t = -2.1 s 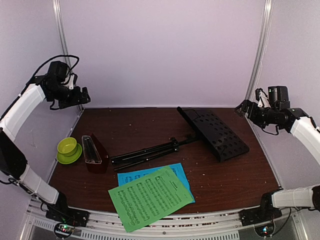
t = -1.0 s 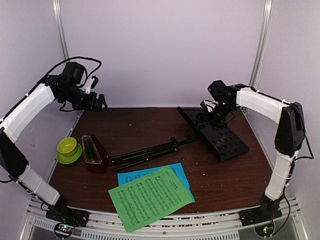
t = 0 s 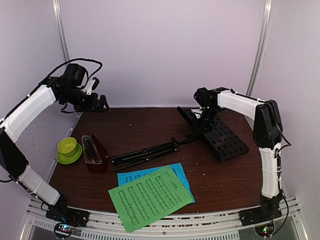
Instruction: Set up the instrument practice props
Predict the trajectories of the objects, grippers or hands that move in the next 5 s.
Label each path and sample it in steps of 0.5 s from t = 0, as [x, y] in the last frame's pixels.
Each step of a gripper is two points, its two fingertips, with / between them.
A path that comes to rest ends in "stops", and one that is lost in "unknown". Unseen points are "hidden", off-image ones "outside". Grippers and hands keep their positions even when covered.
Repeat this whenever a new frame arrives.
black music stand: [186, 140] [186, 140] [191, 133] [202, 115] [211, 87] [206, 69] [188, 63] [178, 64] [177, 63] [179, 60] [182, 61]
robot's left gripper: [92, 109]/[109, 109] [92, 109]/[109, 109] [93, 109]/[110, 109] [93, 109]/[110, 109] [92, 105]/[109, 104] [95, 109]/[111, 109] [117, 114]/[132, 119] [138, 115]/[151, 123] [147, 114]/[155, 120] [154, 113]/[155, 114] [150, 106]/[152, 108]
robot's right gripper: [195, 136]/[201, 135] [196, 135]/[198, 134] [199, 133]/[199, 133] [206, 105]/[206, 105] [212, 82]/[213, 82] [203, 66]/[204, 66] [188, 64]/[188, 64] [182, 65]/[182, 64] [182, 63]/[182, 63] [187, 58]/[187, 58] [190, 58]/[190, 57]

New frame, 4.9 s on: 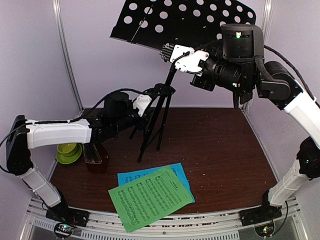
black music stand: [180, 61] [186, 60] [185, 61] [194, 59] [193, 64] [186, 69] [181, 72] stops
robot's left gripper: [151, 108]/[153, 110] [153, 102]/[155, 104] [146, 101]/[157, 112] [135, 106]/[151, 118] [126, 109]/[144, 119] [121, 116]/[139, 125] [121, 116]/[139, 125] [123, 116]/[140, 125] [125, 117]/[142, 127] [123, 117]/[141, 124] [129, 125]/[146, 130]
robot's right gripper: [189, 58]/[189, 57] [193, 58]/[193, 58] [190, 55]/[190, 55] [194, 52]/[194, 52] [194, 66]/[194, 65] [192, 67]/[192, 64] [188, 70]/[191, 60] [191, 74]/[198, 55] [199, 88]/[210, 63] [210, 110]/[230, 85] [206, 137]/[224, 125]

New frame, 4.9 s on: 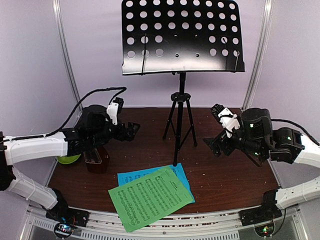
black music stand: [182, 71] [182, 71] [182, 71] [182, 71] [183, 71] [183, 71] [182, 71] [181, 71] [177, 71] [173, 71] [174, 74]
robot's left gripper: [122, 122]/[140, 126] [161, 138]/[177, 146] [175, 138]/[188, 144] [175, 141]/[184, 144] [177, 142]/[180, 143] [175, 143]/[177, 144] [173, 142]/[175, 143] [170, 142]/[171, 143] [164, 141]/[166, 142] [156, 144]/[158, 146] [154, 148]/[155, 150]
robot's right gripper: [204, 140]/[222, 123] [206, 135]/[221, 129] [206, 131]/[220, 127] [208, 127]/[223, 124] [206, 126]/[221, 123] [198, 128]/[210, 123] [190, 119]/[200, 114] [185, 119]/[193, 114] [184, 117]/[185, 115] [180, 121]/[182, 119] [181, 126]/[183, 125]

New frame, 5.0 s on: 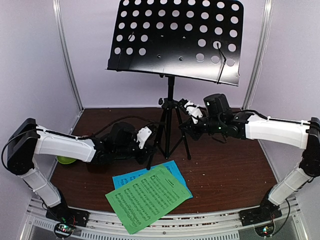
black music stand: [174, 74] [178, 74] [171, 72] [170, 71] [170, 71] [170, 71] [171, 71] [168, 70] [167, 68] [165, 65] [164, 62]
robot's left gripper: [153, 149]/[155, 150] [149, 144]/[150, 146] [150, 144]/[151, 145] [144, 145]/[151, 154] [142, 146]/[149, 155] [147, 146]/[153, 154] [151, 146]/[153, 150] [152, 147]/[153, 149] [145, 154]/[147, 155] [146, 155]/[147, 156] [144, 139]/[146, 141]
robot's right gripper: [181, 127]/[183, 125] [181, 128]/[183, 126] [179, 126]/[181, 125] [175, 135]/[186, 125] [184, 153]/[197, 141] [180, 148]/[190, 141] [178, 143]/[184, 138] [178, 142]/[180, 140] [182, 148]/[184, 146] [186, 150]/[187, 148] [180, 136]/[182, 134]

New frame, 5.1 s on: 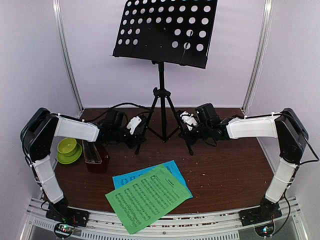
black music stand: [163, 61] [168, 68] [169, 68] [169, 61] [168, 65] [169, 65] [170, 63] [171, 64] [170, 65] [167, 67] [167, 68]
robot's left gripper: [143, 138]/[145, 140] [139, 147]/[140, 148] [138, 149]/[139, 151] [140, 140]/[141, 141] [135, 148]/[137, 150] [134, 150]/[135, 152] [136, 144]/[138, 145] [134, 150]/[135, 151] [137, 153]/[138, 155] [137, 156]/[138, 158] [130, 165]/[136, 169]
robot's right gripper: [180, 135]/[182, 133] [187, 146]/[189, 144] [188, 148]/[190, 146] [186, 138]/[188, 136] [190, 145]/[191, 144] [194, 148]/[196, 146] [196, 140]/[198, 138] [198, 145]/[200, 143] [202, 145]/[205, 142] [207, 140]/[215, 134] [205, 144]/[215, 141]

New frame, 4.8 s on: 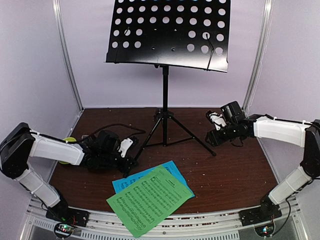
green music sheet: [149, 200] [149, 200] [149, 200] [149, 200] [149, 200] [149, 200] [159, 188] [170, 175] [174, 173] [175, 173] [184, 172]
blue music sheet: [152, 188] [152, 188] [152, 188] [152, 188] [152, 188] [152, 188] [155, 180] [158, 170] [160, 167] stops
robot's left gripper: [135, 162]/[138, 165] [126, 160]/[132, 167] [133, 185]/[137, 192] [158, 179]/[161, 184] [162, 170]/[166, 179] [138, 177]/[134, 199] [146, 181]/[141, 201] [168, 167]/[167, 187] [168, 166]/[169, 186] [168, 166]/[169, 185] [154, 152]/[161, 172]
robot's right gripper: [206, 140]/[215, 136] [201, 157]/[210, 156] [194, 172]/[202, 170] [195, 174]/[203, 173] [198, 175]/[205, 173] [187, 178]/[195, 176] [187, 179]/[195, 177] [198, 172]/[208, 173] [192, 177]/[199, 180] [193, 178]/[193, 178] [203, 174]/[203, 174]

